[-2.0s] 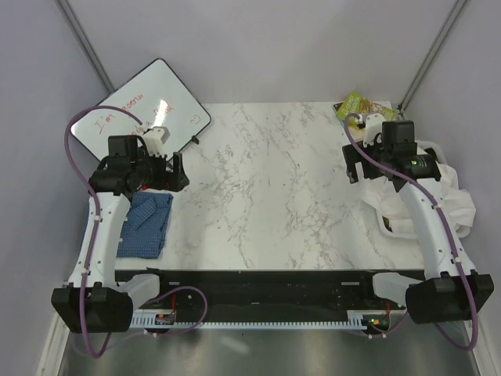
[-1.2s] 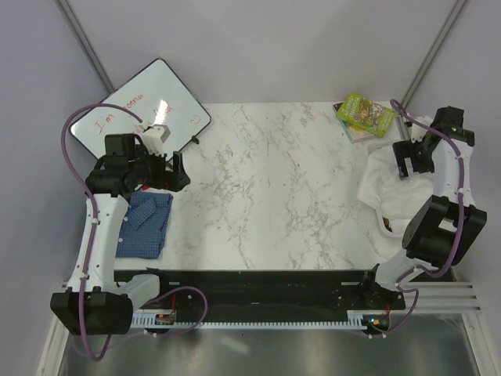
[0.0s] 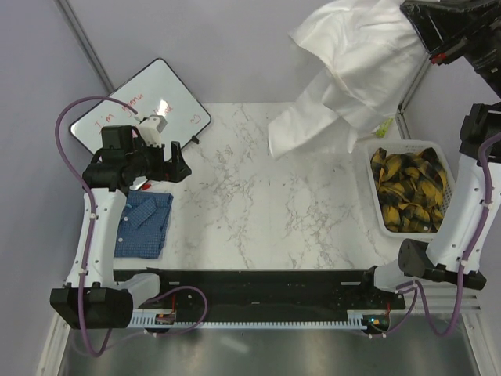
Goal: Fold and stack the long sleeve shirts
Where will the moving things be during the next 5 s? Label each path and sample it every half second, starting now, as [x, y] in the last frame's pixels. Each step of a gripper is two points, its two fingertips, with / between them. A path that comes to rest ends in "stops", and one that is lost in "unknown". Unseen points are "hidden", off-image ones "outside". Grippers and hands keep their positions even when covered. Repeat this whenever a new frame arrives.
white long sleeve shirt: [350, 78] [279, 173] [277, 192] [277, 192] [277, 192] [276, 189] [270, 179] [269, 183] [265, 195] stops
robot's left gripper: [166, 167]/[190, 171] [168, 166]/[190, 169] [194, 174]/[209, 182] [217, 161]/[230, 168] [227, 166]/[227, 166] [219, 147]/[219, 147] [222, 121]/[222, 121] [240, 98]/[240, 98] [233, 100]/[236, 100] [200, 172]/[217, 177] [194, 194]/[211, 198]
robot's right gripper: [408, 1]/[408, 1] [321, 121]/[338, 112] [311, 204]/[321, 194] [314, 224]/[323, 211] [289, 224]/[297, 209] [277, 224]/[283, 210] [276, 186]/[294, 162] [259, 188]/[280, 165] [266, 174]/[288, 158] [284, 235]/[293, 215] [276, 232]/[286, 211]

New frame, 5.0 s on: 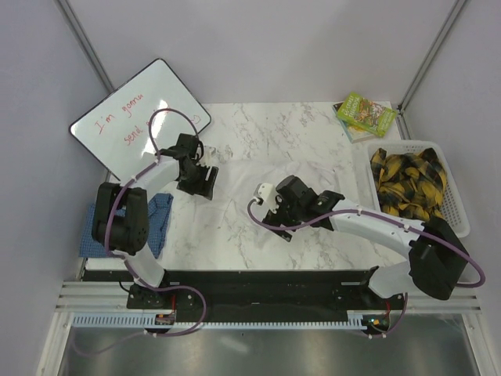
white long sleeve shirt: [265, 195] [265, 195] [265, 195] [264, 196] [268, 187] [287, 184] [299, 181] [301, 180] [300, 171] [296, 164] [282, 160]
robot's left gripper: [195, 193]/[211, 198] [193, 197]/[207, 200] [196, 197]/[201, 198] [201, 194]/[201, 194] [225, 129]/[225, 129] [238, 136]/[256, 145] [247, 225]/[254, 249] [261, 235]/[266, 254] [250, 218]/[250, 218] [190, 164]/[190, 164] [157, 138]/[157, 138]
robot's right gripper: [277, 233]/[286, 212] [254, 221]/[265, 200] [255, 214]/[262, 198] [262, 196]/[262, 196] [294, 177]/[294, 177] [331, 136]/[331, 136] [344, 117]/[344, 117] [346, 116]/[346, 116] [349, 113]/[349, 113] [387, 100]/[387, 100] [414, 83]/[414, 83]

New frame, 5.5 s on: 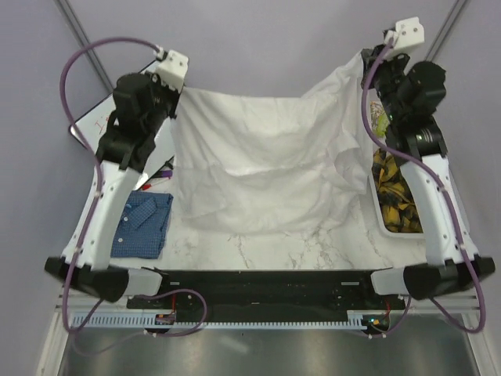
white long sleeve shirt: [269, 157] [286, 64] [265, 162] [265, 196] stops
robot's left gripper: [173, 87]/[173, 87] [143, 16]/[143, 16] [191, 212]/[191, 212] [184, 218]/[190, 235] [203, 218]/[208, 230] [187, 219]/[194, 232] [191, 205]/[201, 222] [191, 206]/[201, 223] [191, 206]/[201, 223] [190, 199]/[201, 215] [180, 161]/[196, 170]
robot's right gripper: [366, 49]/[366, 49] outside [342, 172]/[346, 167] [335, 213]/[345, 185] [334, 207]/[345, 194] [318, 155]/[329, 151] [306, 148]/[318, 146] [307, 144]/[318, 145] [306, 142]/[310, 143] [303, 139]/[303, 139] [244, 185]/[244, 185]

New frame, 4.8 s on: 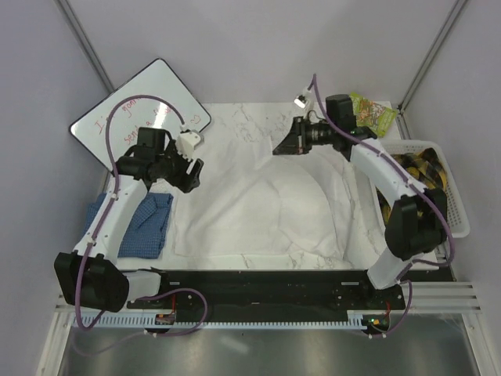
white long sleeve shirt: [265, 198] [263, 200] [262, 201] [260, 203] [259, 204] [256, 204] [253, 204] [252, 204] [252, 204] [255, 204] [258, 203]
robot's left gripper: [184, 172]/[199, 184] [184, 163]/[199, 171] [218, 188]/[226, 198] [234, 194]/[236, 198] [196, 203]/[197, 204] [187, 201]/[188, 203] [188, 199]/[190, 200] [189, 196]/[191, 198] [189, 196]/[191, 198] [189, 196]/[191, 198] [193, 192]/[198, 198]
robot's right gripper: [275, 152]/[275, 152] [230, 211]/[234, 206] [335, 166]/[343, 164] [346, 192]/[350, 190] [345, 192]/[351, 191] [345, 211]/[351, 211] [331, 226]/[339, 227] [332, 220]/[341, 220] [331, 224]/[332, 224] [347, 211]/[347, 211] [356, 205]/[360, 202]

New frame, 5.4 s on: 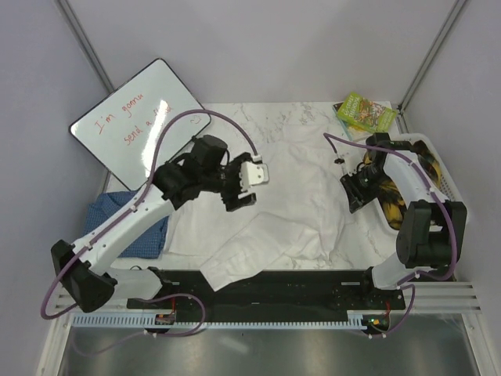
robot's left gripper: [250, 178]/[254, 203] [320, 247]/[310, 266] [321, 250]/[321, 250] [299, 222]/[299, 222] [269, 204]/[273, 213] [202, 196]/[211, 202] [192, 202]/[199, 206] [186, 209]/[187, 210] [189, 197]/[197, 201] [198, 195]/[205, 199] [201, 229]/[206, 234]
robot's right gripper: [350, 211]/[356, 208] [342, 214]/[345, 212] [344, 213]/[347, 211] [338, 204]/[346, 196] [339, 228]/[340, 212] [317, 239]/[315, 224] [321, 233]/[321, 233] [341, 254]/[341, 254] [336, 234]/[333, 215] [315, 204]/[319, 194] [338, 228]/[339, 217]

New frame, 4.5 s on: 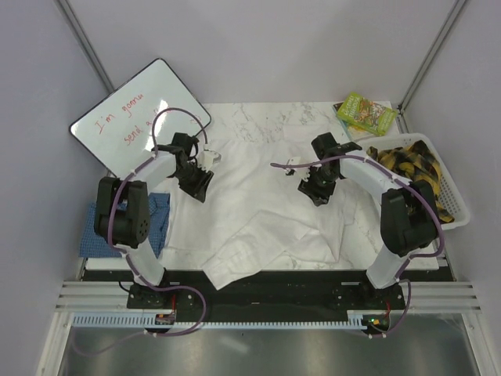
robot's left gripper: [199, 197]/[204, 201] [201, 231]/[205, 236] [199, 175]/[207, 182] [202, 171]/[210, 175] [192, 192]/[198, 195] [184, 189]/[194, 194] [190, 159]/[206, 168] [190, 156]/[207, 165] [189, 153]/[206, 161] [190, 148]/[200, 156] [194, 152]/[200, 160]
robot's right gripper: [316, 205]/[319, 195] [339, 229]/[339, 218] [322, 189]/[326, 178] [329, 208]/[333, 201] [341, 204]/[343, 195] [322, 177]/[327, 166] [315, 141]/[327, 133] [318, 135]/[332, 129] [323, 135]/[324, 135] [325, 124]/[325, 124] [325, 118]/[325, 118]

